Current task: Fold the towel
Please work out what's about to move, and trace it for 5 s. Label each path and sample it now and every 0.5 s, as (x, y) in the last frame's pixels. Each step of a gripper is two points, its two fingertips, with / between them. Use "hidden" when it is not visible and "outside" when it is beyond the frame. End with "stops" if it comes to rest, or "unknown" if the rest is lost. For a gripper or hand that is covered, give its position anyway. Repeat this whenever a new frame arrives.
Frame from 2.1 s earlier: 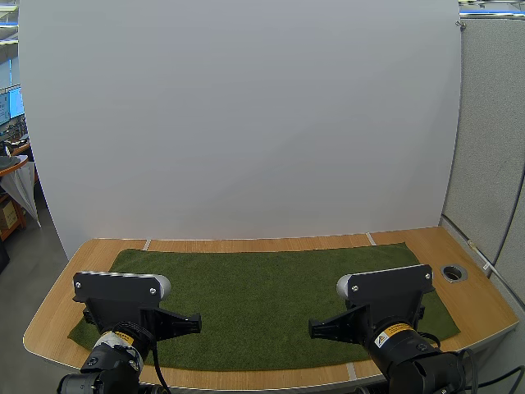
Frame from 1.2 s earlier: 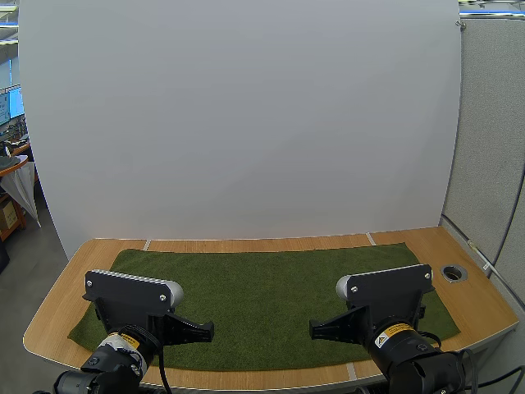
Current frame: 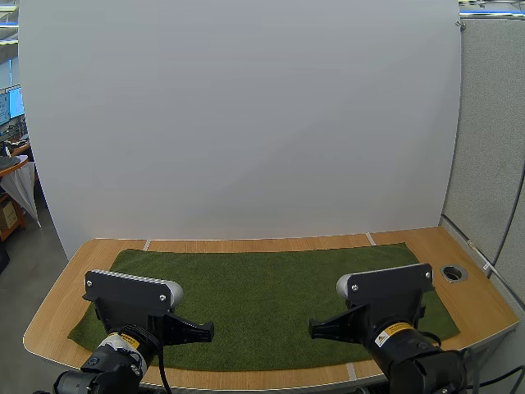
robot's right gripper: (355, 290)/(355, 290) (367, 230)/(367, 230) (418, 251)/(418, 251) (446, 255)/(449, 256) (421, 249)/(473, 262) (413, 249)/(463, 262) (404, 217)/(445, 220) (420, 213)/(452, 215) (414, 223)/(439, 223) (402, 229)/(424, 229) (400, 241)/(421, 242)

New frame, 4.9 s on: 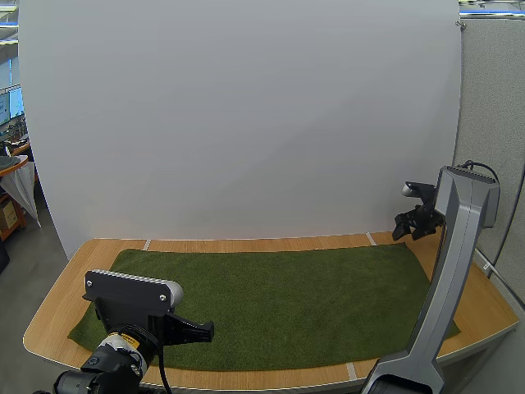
robot's right gripper: (400, 240)/(422, 241) (398, 244)/(420, 245) (398, 243)/(420, 245) (396, 241)/(418, 244) (401, 242)/(413, 243) (405, 246)/(413, 246) (406, 246)/(416, 246) (402, 240)/(423, 240) (393, 242)/(414, 244) (391, 242)/(411, 244) (397, 243)/(405, 243)

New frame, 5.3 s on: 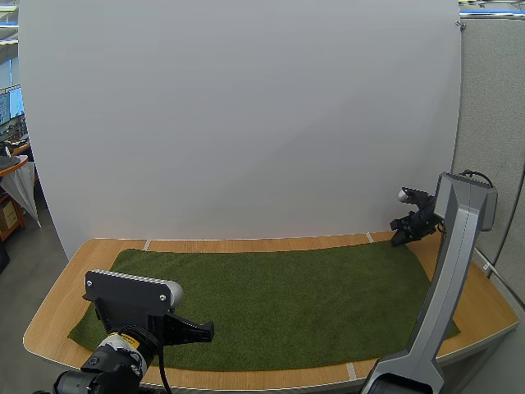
green towel: (264, 307) (264, 307) (264, 306) (261, 306) (258, 306) (247, 306) (233, 305) (230, 305) (229, 305) (229, 305) (222, 305)
robot's left gripper: (171, 292)/(171, 292) (171, 292)/(171, 292) (171, 292)/(171, 292) (171, 292)/(171, 292) (171, 292)/(171, 292) (171, 292)/(171, 292) (171, 292)/(171, 292) (171, 292)/(171, 292) (171, 292)/(171, 292) (171, 290)/(171, 290) (153, 226)/(153, 226)
robot's right gripper: (400, 243)/(403, 244) (399, 243)/(403, 243) (399, 240)/(399, 240) (400, 233)/(400, 233) (383, 232)/(383, 232) (291, 229)/(291, 229) (251, 227)/(252, 227) (246, 225)/(247, 225) (246, 225)/(246, 225) (245, 225)/(245, 225) (229, 226)/(229, 226)

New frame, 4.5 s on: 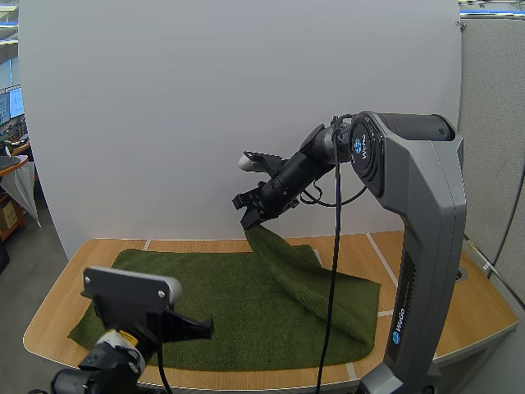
green towel: (229, 305) (222, 305) (207, 303) (189, 301) (185, 303) (180, 305) (180, 308) (176, 305) stops
robot's left gripper: (171, 290)/(171, 290) (153, 226)/(153, 226) (162, 237)/(162, 237) stops
robot's right gripper: (245, 225)/(245, 225) (229, 226)/(229, 226) (197, 224)/(198, 224) (157, 212)/(157, 212) (138, 221)/(139, 221) (125, 229)/(126, 229) (127, 245)/(128, 245) (123, 244)/(124, 243) (123, 243)/(124, 243) (110, 247)/(129, 236) (101, 229)/(124, 213)

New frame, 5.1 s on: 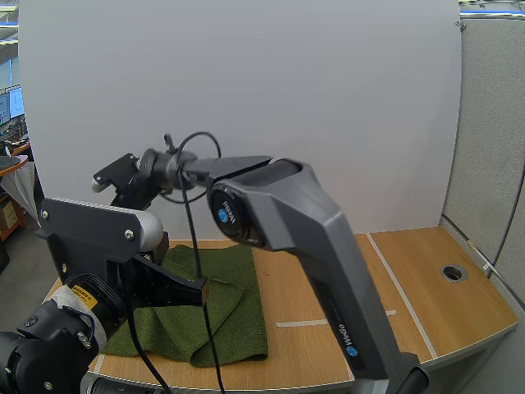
robot's left gripper: (164, 237)/(164, 237) (146, 237)/(146, 237) (141, 260)/(141, 260) (170, 260)/(170, 260) (194, 258)/(194, 258) (196, 263)/(196, 263) (196, 262)/(196, 262) (199, 256)/(199, 256) (210, 275)/(220, 282) (229, 275)/(248, 292) (234, 275)/(253, 293)
robot's right gripper: (104, 226)/(127, 210) (175, 212)/(175, 212) (240, 197)/(240, 197) (244, 197)/(244, 197) (245, 241)/(245, 241) (239, 242)/(239, 242) (240, 250)/(240, 250) stops

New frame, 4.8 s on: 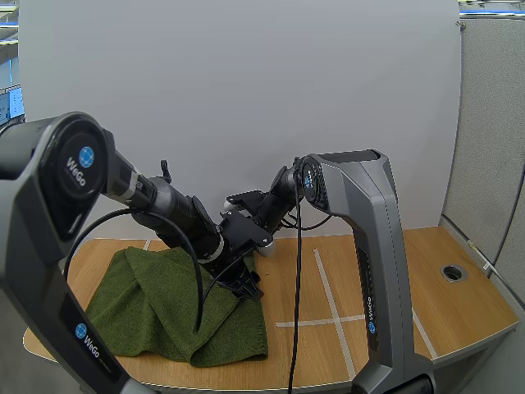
robot's left gripper: (235, 276)/(254, 294) (235, 280)/(254, 297) (243, 288)/(246, 291) (244, 286)/(245, 287) (211, 284)/(211, 285) (174, 278)/(175, 278) (97, 277)/(97, 277) (76, 288)/(76, 288) (67, 300)/(67, 300) (68, 306)/(68, 306) (66, 321)/(66, 321)

